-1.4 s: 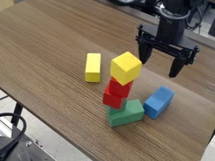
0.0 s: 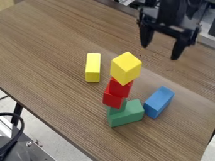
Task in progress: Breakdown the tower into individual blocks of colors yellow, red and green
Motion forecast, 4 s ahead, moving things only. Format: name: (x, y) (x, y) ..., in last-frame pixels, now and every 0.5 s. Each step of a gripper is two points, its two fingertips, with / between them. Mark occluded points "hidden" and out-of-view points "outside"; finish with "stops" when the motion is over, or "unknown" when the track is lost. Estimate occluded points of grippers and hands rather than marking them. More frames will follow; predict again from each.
yellow cube: (126, 68) (126, 68) (126, 68) (127, 68) (131, 71) (189, 134) hidden hidden hidden
red cube: (121, 84) (121, 84) (121, 84) (122, 85) (124, 86) (152, 128) (181, 151) (193, 160) (193, 160)
red cube: (115, 95) (115, 95) (115, 95) (114, 95) (112, 94) (70, 100) (36, 89) (22, 84) (22, 84)
green cube: (115, 104) (115, 104) (115, 104) (115, 103) (115, 103) (98, 101) (83, 97) (76, 96) (76, 96)
green rectangular block: (125, 113) (125, 113) (125, 113) (125, 113) (125, 113) (120, 103) (119, 102) stops
black robot gripper: (144, 47)/(174, 60) (141, 36)/(172, 48) (133, 30)/(166, 41) (118, 41)/(152, 53) (110, 63)/(144, 78) (119, 65)/(152, 82) (122, 63)/(154, 79) (125, 63)/(156, 79) outside

